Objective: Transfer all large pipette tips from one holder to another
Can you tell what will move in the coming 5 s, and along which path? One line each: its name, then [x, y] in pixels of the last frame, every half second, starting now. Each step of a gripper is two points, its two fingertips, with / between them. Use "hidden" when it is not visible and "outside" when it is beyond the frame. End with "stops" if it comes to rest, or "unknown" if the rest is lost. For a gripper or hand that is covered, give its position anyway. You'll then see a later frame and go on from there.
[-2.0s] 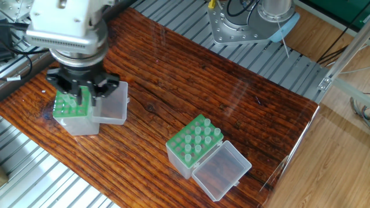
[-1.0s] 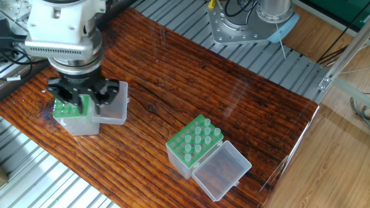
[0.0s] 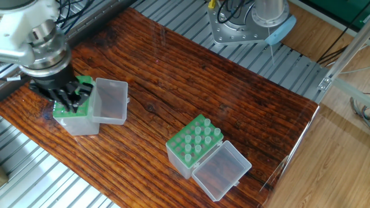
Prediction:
gripper: [80, 110]/[71, 109] [74, 106]/[64, 105] [78, 108]/[66, 107] [80, 106]/[68, 106] [78, 106]/[66, 106] [78, 108]/[66, 108] [79, 108]/[67, 108] [79, 107]/[68, 106] [79, 105]/[69, 105] [78, 105]/[71, 105] [75, 104]/[75, 104]

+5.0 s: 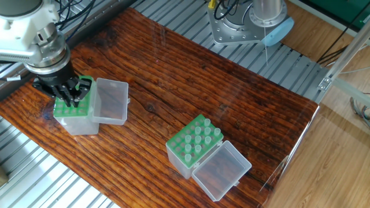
clear tip box with green rack and hinged lid: [88, 107] [88, 107] [88, 107] [87, 107] [81, 109] [79, 110] stops
large translucent pipette tip: [79, 112] [77, 110] [75, 108] [73, 106] [66, 100] [65, 95] [75, 95] [98, 103] [115, 114] [123, 120] [131, 122]
large translucent pipette tip: hidden hidden hidden [85, 107] [81, 110] [79, 111] stops
gripper: [75, 104]/[75, 104] [75, 104]/[74, 104] [73, 102]/[72, 102] [68, 97]/[68, 97] [59, 88]/[58, 88] [53, 79]/[52, 79] [65, 74]/[64, 73] [94, 85]/[93, 85] [115, 99]/[115, 99] [119, 106]/[119, 106] [130, 103]/[129, 103]

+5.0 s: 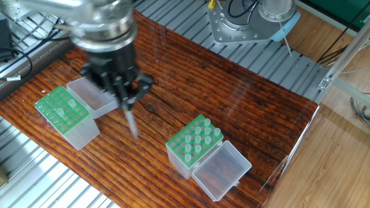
large translucent pipette tip: [131, 122] [156, 120] [162, 124] [156, 120] [161, 122] [181, 132] [183, 133] [182, 130] [182, 128] [182, 131] [180, 132]
gripper: [130, 103]/[129, 103] [157, 100]/[156, 100] [165, 107]/[165, 107] [156, 102]/[155, 102] [163, 106]/[163, 106] [187, 118]/[186, 117] [189, 119]/[188, 119] [187, 115]/[187, 115] [188, 114]/[187, 114] [187, 117]/[186, 117] [185, 119]/[185, 118]

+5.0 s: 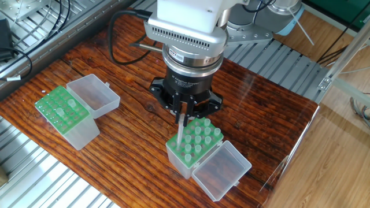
large translucent pipette tip: [180, 132] [181, 133] [180, 141] [178, 155] stops
gripper: [185, 119]/[185, 118] [186, 118]/[183, 117] [189, 121]/[183, 119] [194, 121]/[180, 118] [194, 120]/[180, 117] [163, 118]/[150, 116] [123, 109]/[110, 108] [121, 108]/[111, 107] [120, 108]/[112, 107] [100, 103]/[93, 101] [95, 99]/[84, 97]

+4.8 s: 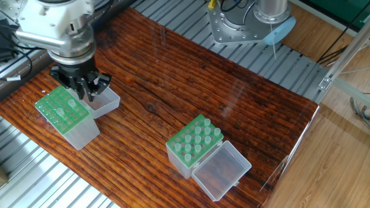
gripper: [94, 99]/[84, 97] [97, 100]/[89, 98] [92, 99]/[80, 96] [83, 98]/[71, 94] [78, 103]/[67, 99] [77, 106]/[65, 102] [78, 106]/[67, 102] [78, 107]/[68, 103] [75, 107]/[69, 104] [74, 105]/[72, 104] [73, 100]/[72, 100]

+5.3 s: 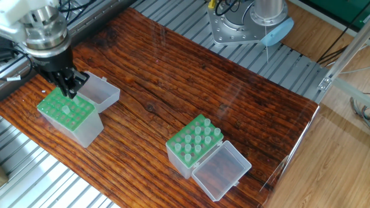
clear tip box with green rack and hinged lid: [80, 107] [82, 107] [84, 105] [86, 104] [85, 104] [83, 104] [82, 105] [78, 109] [75, 112] [73, 114] [73, 115]
large translucent pipette tip: [78, 103] [79, 99] [80, 93] [80, 88] [75, 87] [72, 87] [69, 90] [64, 92] [59, 96] [59, 91] [62, 80]
gripper: [73, 95]/[72, 95] [69, 87]/[68, 87] [71, 78]/[71, 77] [73, 70]/[73, 70] [66, 69]/[66, 69] [61, 70]/[61, 70] [59, 72]/[58, 72] [57, 75]/[57, 75] [50, 79]/[50, 79] [48, 78]/[48, 78] [53, 62]/[52, 62]

